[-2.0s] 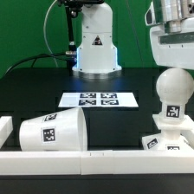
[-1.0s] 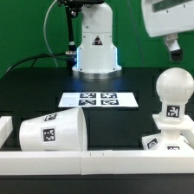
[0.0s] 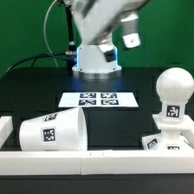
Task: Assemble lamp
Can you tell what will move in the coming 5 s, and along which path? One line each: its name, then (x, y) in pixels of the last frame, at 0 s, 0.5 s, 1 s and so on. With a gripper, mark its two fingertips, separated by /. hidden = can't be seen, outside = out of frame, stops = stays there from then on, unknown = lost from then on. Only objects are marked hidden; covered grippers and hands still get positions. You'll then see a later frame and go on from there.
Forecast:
white conical lamp shade: (55, 131) (55, 131) (55, 131) (55, 131) (55, 131) (55, 131) (55, 131) (55, 131) (55, 131) (57, 131) (61, 118)
gripper: (118, 59)/(137, 48) (80, 67)/(87, 57) (71, 74)/(76, 67) (51, 90)/(49, 84) (47, 90)/(42, 87) (45, 88)/(27, 96) (39, 97)/(22, 105) (37, 107)/(19, 117) (39, 119)/(22, 131) (50, 124)/(35, 137) (47, 128)/(41, 133)

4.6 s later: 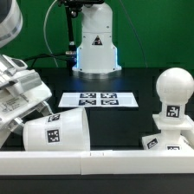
white conical lamp shade: (58, 131) (61, 115) (65, 99) (69, 83) (79, 76) (103, 75) (129, 47) (148, 49) (166, 60) (171, 68) (166, 74)
white lamp bulb: (175, 93) (175, 93) (175, 93) (175, 93) (175, 93) (175, 93) (175, 93) (175, 91) (176, 88) (173, 87) (167, 88)
white lamp base: (170, 139) (170, 139) (170, 139) (170, 139) (170, 139) (170, 139) (170, 139) (170, 137) (169, 134) (167, 133) (165, 133)
gripper: (51, 124)/(36, 137) (47, 128)/(41, 133) (46, 130)/(44, 131) (47, 88)/(47, 89) (50, 81)/(50, 82) (71, 64)/(72, 64) (88, 34)/(90, 33) (142, 28)/(144, 27) (146, 34)/(149, 34) (149, 45)/(151, 45) (142, 54)/(145, 54)

